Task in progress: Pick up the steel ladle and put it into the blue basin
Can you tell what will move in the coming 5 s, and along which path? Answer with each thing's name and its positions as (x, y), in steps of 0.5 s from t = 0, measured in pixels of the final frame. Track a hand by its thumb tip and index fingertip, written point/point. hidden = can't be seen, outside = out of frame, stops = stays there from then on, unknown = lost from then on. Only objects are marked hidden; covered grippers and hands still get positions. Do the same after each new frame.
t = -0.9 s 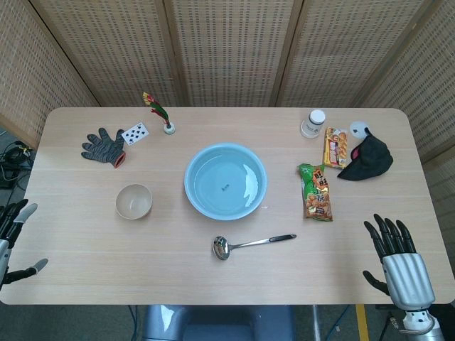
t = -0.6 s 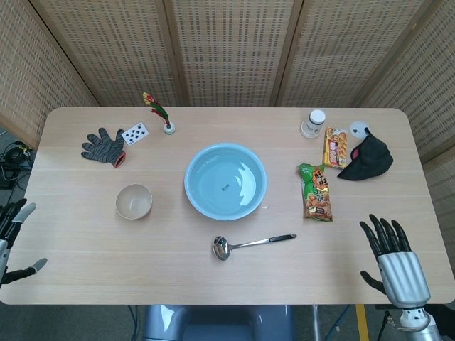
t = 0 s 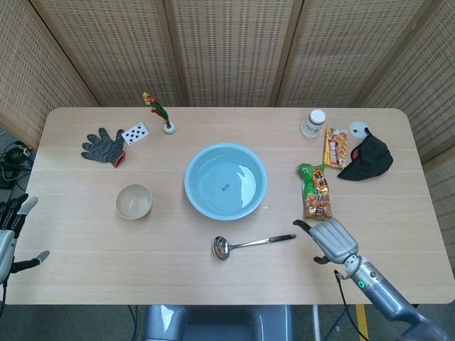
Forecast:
steel ladle with black handle: (250, 244) (250, 244) (250, 244) (250, 244) (250, 245) (256, 246) (268, 244) (272, 241) (259, 212) (255, 184) (251, 167)
left robot hand: (49, 251)/(37, 198) (48, 245)/(36, 193) (48, 246)/(37, 193) (48, 246)/(37, 194) (47, 245)/(35, 193) (48, 246)/(37, 194) (50, 248)/(39, 196) (50, 248)/(39, 195) (48, 245)/(37, 193) (45, 242)/(32, 189) (44, 239)/(31, 188)
right robot hand: (315, 259)/(294, 222) (284, 244)/(277, 229) (274, 242)/(269, 232) (272, 243)/(268, 234) (272, 242)/(269, 236) (278, 241)/(276, 236) (292, 241)/(290, 236) (299, 239)/(296, 234) (288, 212)/(286, 206) (280, 181)/(276, 178) (272, 161)/(265, 162)

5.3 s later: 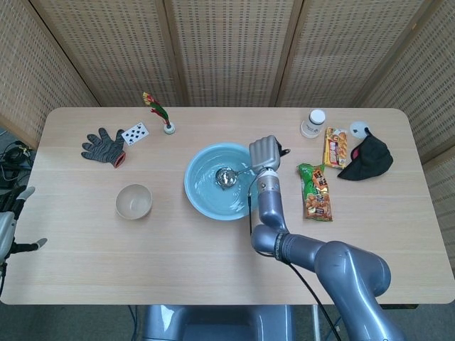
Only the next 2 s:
steel ladle with black handle: (248, 169) (245, 177) (248, 181) (256, 178) (258, 172)
right robot hand: (267, 160)/(259, 162) (266, 165)/(258, 168) (269, 171)/(261, 174) (277, 173)/(269, 173) (281, 169)/(273, 168)

